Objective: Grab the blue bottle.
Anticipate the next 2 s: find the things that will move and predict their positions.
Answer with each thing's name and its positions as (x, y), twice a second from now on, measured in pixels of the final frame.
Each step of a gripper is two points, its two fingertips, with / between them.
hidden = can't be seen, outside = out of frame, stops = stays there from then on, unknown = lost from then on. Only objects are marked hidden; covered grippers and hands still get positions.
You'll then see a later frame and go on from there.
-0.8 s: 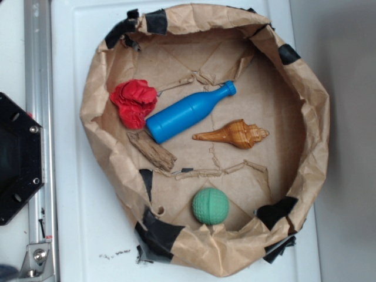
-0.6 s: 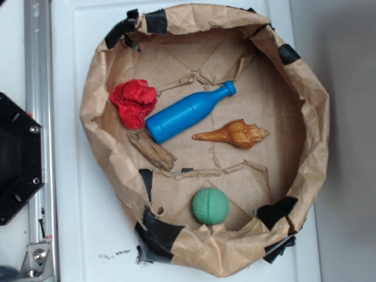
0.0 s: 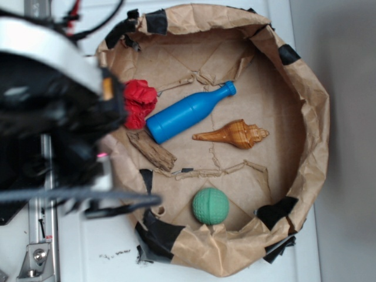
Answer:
blue plastic bottle: (187, 114) (187, 114) (198, 123) (201, 114) (203, 109)
robot's right gripper: (104, 87)/(112, 157) (174, 73)/(181, 132) (182, 101)/(186, 150) (174, 99)/(176, 139) (167, 98)/(188, 145)

